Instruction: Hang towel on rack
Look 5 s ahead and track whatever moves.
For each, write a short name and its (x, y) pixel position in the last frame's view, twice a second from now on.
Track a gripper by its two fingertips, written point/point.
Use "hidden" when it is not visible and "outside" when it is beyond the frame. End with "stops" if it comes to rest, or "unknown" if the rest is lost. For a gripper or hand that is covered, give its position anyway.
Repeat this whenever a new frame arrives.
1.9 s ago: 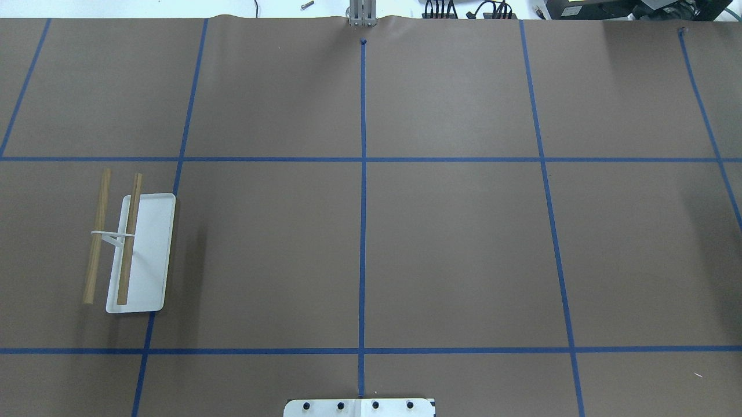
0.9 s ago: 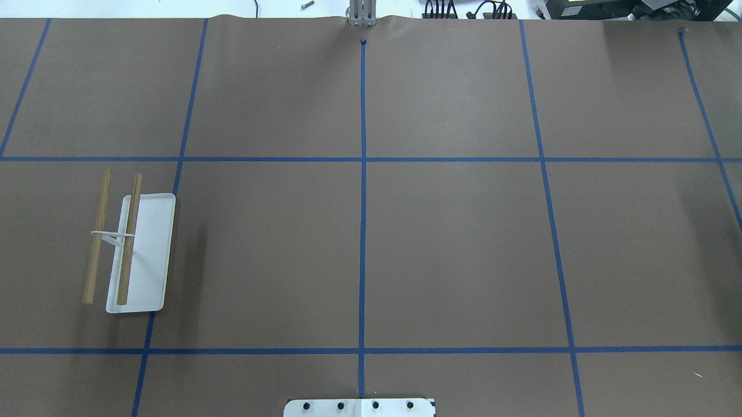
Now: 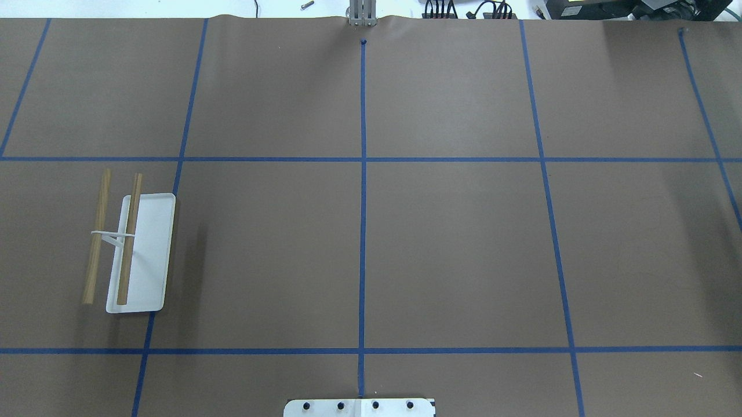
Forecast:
grey and blue towel: hidden hidden hidden hidden (735, 211) (652, 199) (567, 187) (482, 173) (416, 160) (375, 159) (354, 160)
robot's left gripper: outside outside outside outside outside outside (8, 68)/(48, 41) (144, 81)/(184, 42) (242, 101)/(276, 52) (282, 109)/(311, 58) (290, 112)/(318, 63)
robot's right gripper: outside outside outside outside outside (696, 142)/(697, 142) (590, 112)/(591, 112) (493, 111)/(494, 111) (409, 103)/(409, 103) (368, 103)/(368, 102) (346, 104)/(346, 103)

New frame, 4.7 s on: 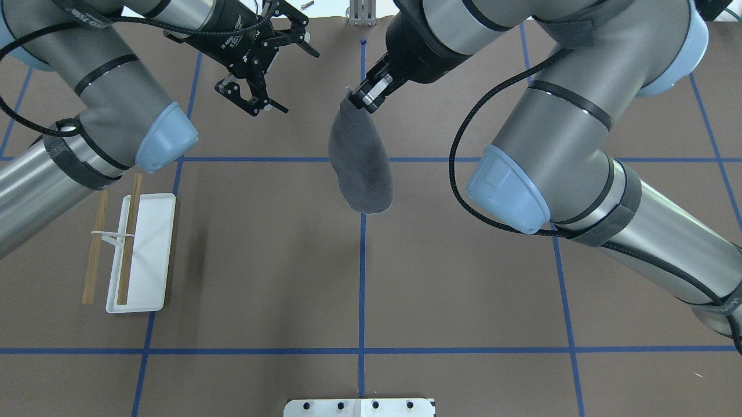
grey and blue towel: (359, 155) (350, 162) (351, 155) (358, 156) (353, 162) (329, 155) (275, 172) (198, 218) (145, 211) (129, 208) (113, 206)
robot's left gripper: (286, 108)/(314, 58) (298, 124)/(327, 76) (314, 147)/(343, 103) (329, 136)/(336, 126) (333, 129)/(334, 129) (328, 123)/(329, 122) (262, 135)/(263, 134) (177, 191)/(177, 191) (113, 187)/(113, 187) (68, 190)/(68, 190) (48, 190)/(48, 189)
robot's right gripper: (356, 102)/(357, 102) (342, 104)/(342, 104) (342, 99)/(342, 98) (352, 105)/(352, 105) (355, 125)/(362, 114) (360, 150)/(389, 103) (440, 143)/(475, 99) (484, 136)/(527, 109) (485, 136)/(530, 114) (487, 135)/(532, 113) (496, 130)/(541, 109)

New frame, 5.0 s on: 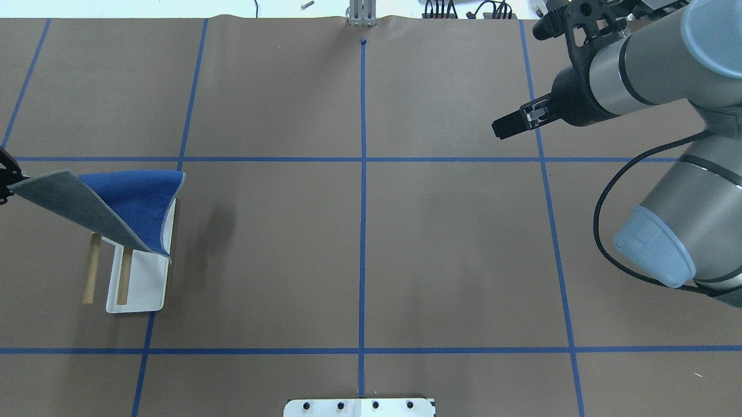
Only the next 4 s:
grey and blue towel: (112, 206) (109, 208) (125, 211) stops
robot's left gripper: (46, 189)/(47, 189) (36, 189)/(36, 189) (18, 206)/(31, 175) outside/(10, 160) outside outside outside outside outside
robot's right gripper: (497, 130)/(542, 109) (505, 129)/(550, 110) (511, 125)/(556, 107) (531, 115)/(576, 100) (631, 100)/(675, 90) (730, 133)/outside outside outside outside

